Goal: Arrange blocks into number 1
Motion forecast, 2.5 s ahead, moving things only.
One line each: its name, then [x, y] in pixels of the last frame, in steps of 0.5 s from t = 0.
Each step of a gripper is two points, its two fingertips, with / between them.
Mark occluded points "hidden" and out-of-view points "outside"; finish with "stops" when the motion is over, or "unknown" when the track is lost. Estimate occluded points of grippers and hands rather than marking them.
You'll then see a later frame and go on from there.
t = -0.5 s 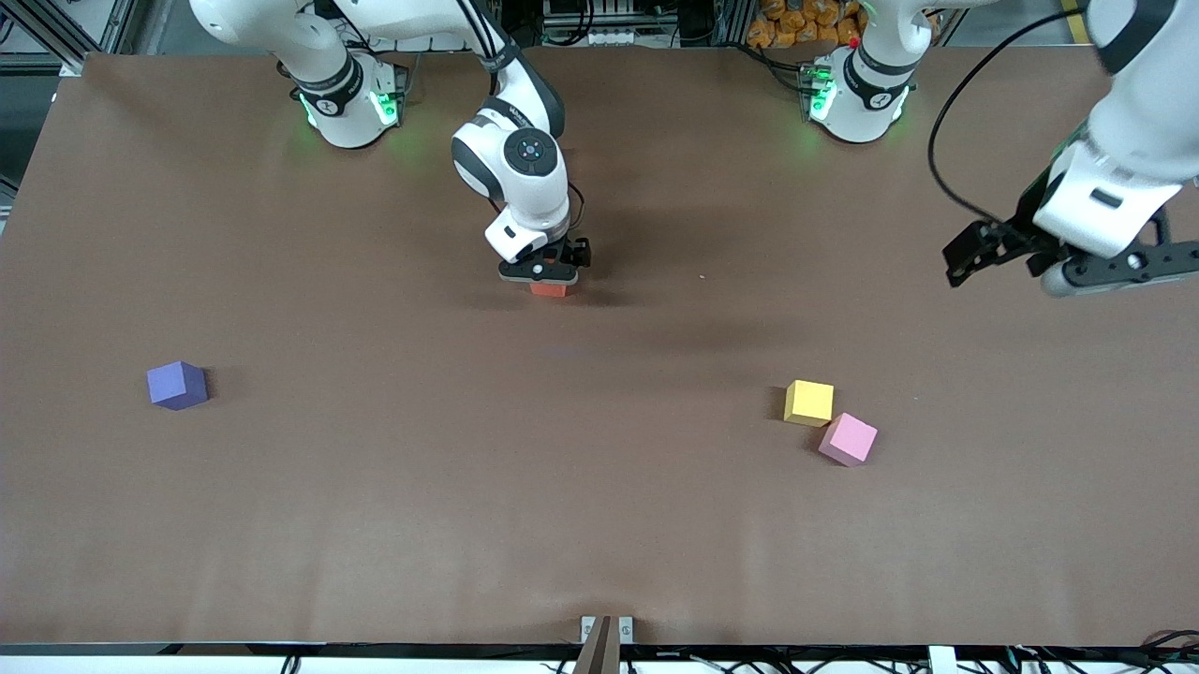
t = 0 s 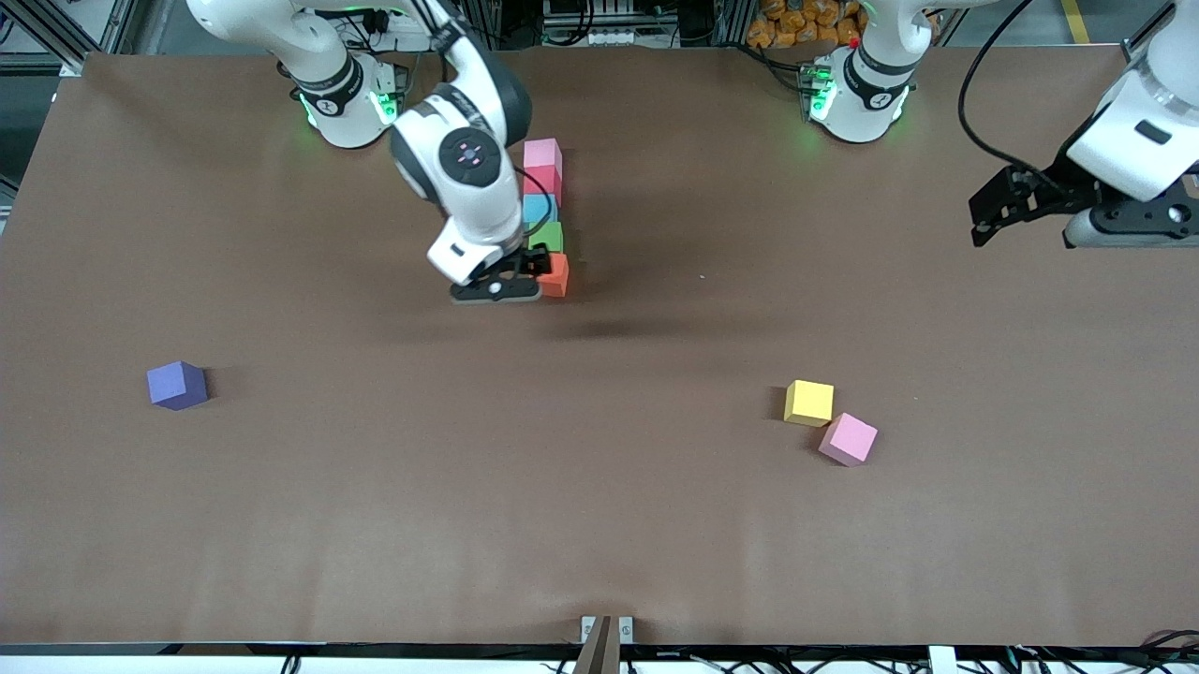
robot's left gripper: [977, 242]/[1061, 242] [977, 235]/[1062, 237] [952, 231]/[1037, 236] [941, 228]/[1025, 235] [944, 229]/[1029, 235] [951, 233]/[1035, 234]
robot's right gripper: [482, 282]/[534, 278] [366, 322]/[428, 311] [192, 339]/[266, 342] [99, 298]/[176, 303] [95, 293]/[168, 296] [93, 291]/[167, 295]

